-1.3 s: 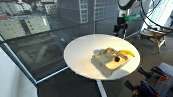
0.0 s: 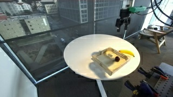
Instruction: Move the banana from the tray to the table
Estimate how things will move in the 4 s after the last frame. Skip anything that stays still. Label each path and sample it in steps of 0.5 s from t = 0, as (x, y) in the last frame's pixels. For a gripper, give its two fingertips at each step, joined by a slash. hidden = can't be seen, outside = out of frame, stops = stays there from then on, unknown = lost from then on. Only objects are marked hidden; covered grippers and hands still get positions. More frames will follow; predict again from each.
gripper: (126, 30)/(119, 32) (126, 28)/(119, 30) (125, 26)/(118, 28) (126, 24)/(119, 26) (127, 22)/(120, 24) (128, 21)/(121, 23) stops

